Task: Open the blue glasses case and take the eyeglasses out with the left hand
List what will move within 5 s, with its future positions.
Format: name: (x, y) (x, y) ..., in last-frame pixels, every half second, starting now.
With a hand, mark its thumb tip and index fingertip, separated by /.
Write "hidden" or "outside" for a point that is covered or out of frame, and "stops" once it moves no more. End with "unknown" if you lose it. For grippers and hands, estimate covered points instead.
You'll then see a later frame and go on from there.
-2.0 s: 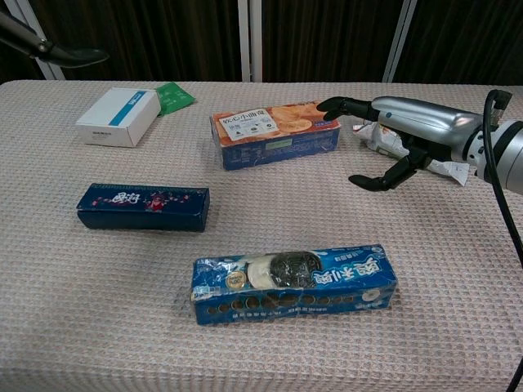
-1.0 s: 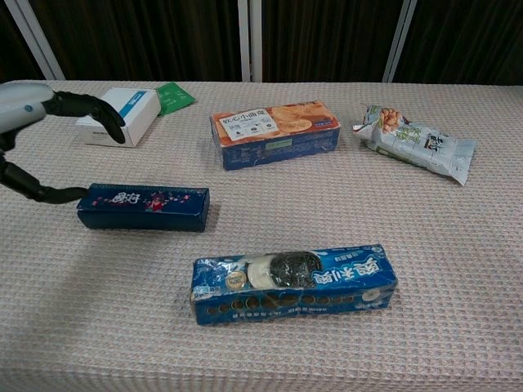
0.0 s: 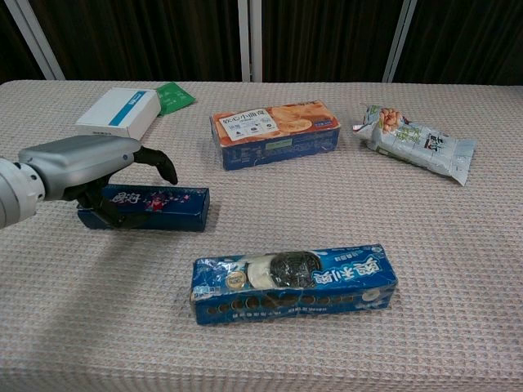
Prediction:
blue glasses case: (144, 207) (133, 204) (121, 205) (119, 207) (120, 203) (120, 202) (121, 203) (124, 209) (128, 215) (128, 215) (96, 225)
left robot hand: (150, 217)/(175, 183) (141, 201)/(149, 184) (124, 167)/(122, 172) (101, 158)/(106, 163) (99, 184)/(107, 161) (60, 191)/(66, 182) (40, 199)/(46, 210) (64, 215)/(71, 231) (116, 207)/(119, 226) (186, 187)/(179, 204) (163, 170)/(151, 187)

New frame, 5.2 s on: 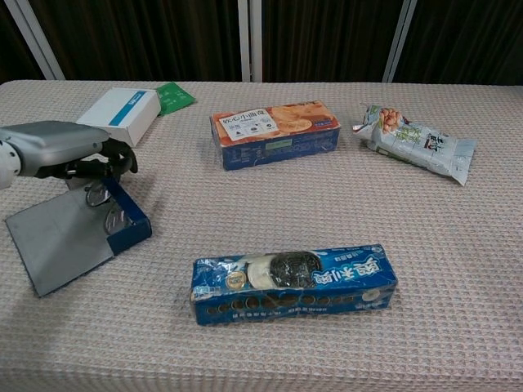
blue glasses case: (75, 232) (63, 235) (63, 241) (63, 241) (62, 240) (72, 230) (102, 202) (138, 176) (150, 173) (155, 183) (159, 188)
wire-framed eyeglasses: (109, 207) (80, 206) (78, 212) (78, 212) (78, 211) (91, 200) (127, 177) (155, 157) (138, 182) (123, 207) (123, 208)
left robot hand: (128, 164)/(116, 181) (49, 170)/(44, 185) (67, 191)/(67, 182) (65, 209)/(78, 193) (62, 202)/(71, 193) (75, 186)/(82, 180) (111, 160)/(121, 154) (141, 140)/(151, 131) (144, 138)/(155, 125) (149, 147)/(155, 128) (108, 167)/(124, 147)

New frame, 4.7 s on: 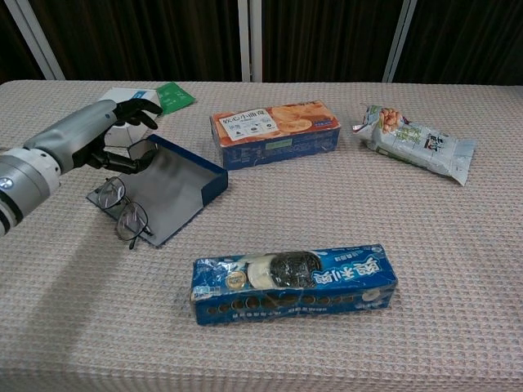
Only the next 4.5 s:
wire-framed eyeglasses: (123, 208) (123, 208) (123, 208) (126, 207) (128, 206) (123, 206) (118, 210) (104, 232) (96, 250) (96, 253)
left robot hand: (154, 151)/(156, 128) (89, 178)/(110, 159) (101, 200)/(116, 189) (114, 212)/(123, 199) (120, 209)/(131, 196) (122, 204)/(129, 198) (114, 205)/(118, 204) (95, 227)/(100, 226) (86, 242)/(108, 212) outside

